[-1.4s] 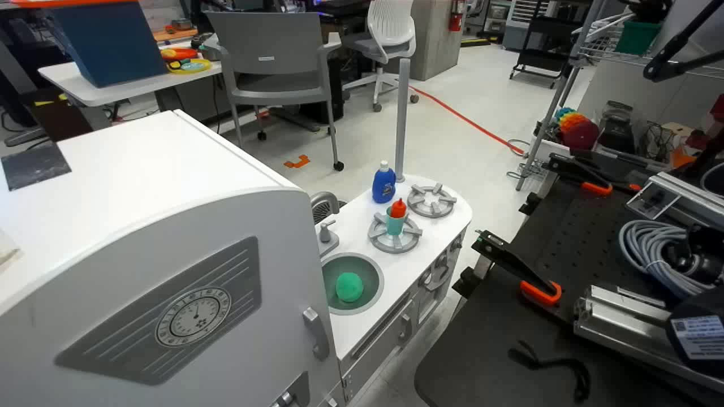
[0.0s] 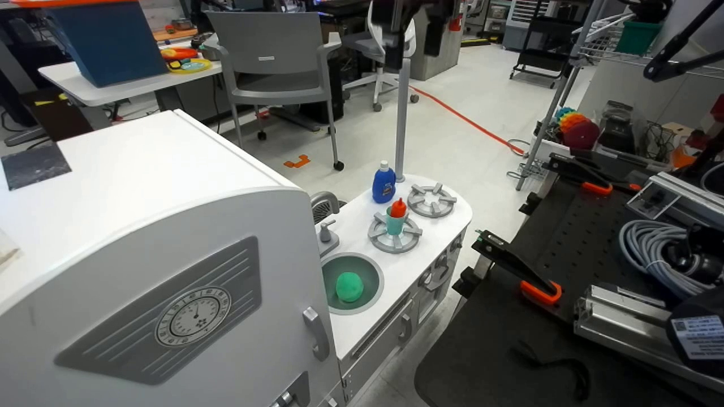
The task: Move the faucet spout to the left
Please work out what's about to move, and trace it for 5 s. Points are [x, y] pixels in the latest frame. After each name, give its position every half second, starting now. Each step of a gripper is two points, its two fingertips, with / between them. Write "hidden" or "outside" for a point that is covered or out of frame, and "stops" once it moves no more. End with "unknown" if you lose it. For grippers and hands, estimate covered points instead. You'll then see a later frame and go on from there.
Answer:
gripper: [429, 56]/[395, 69] [387, 134]/[362, 158] [366, 169]/[348, 194] [344, 185]/[332, 213] [338, 188]/[333, 216] [326, 189]/[324, 218] [317, 198]/[315, 226] [322, 222]/[319, 251] [324, 234]/[315, 263] [317, 242]/[297, 268] [336, 230]/[303, 250]

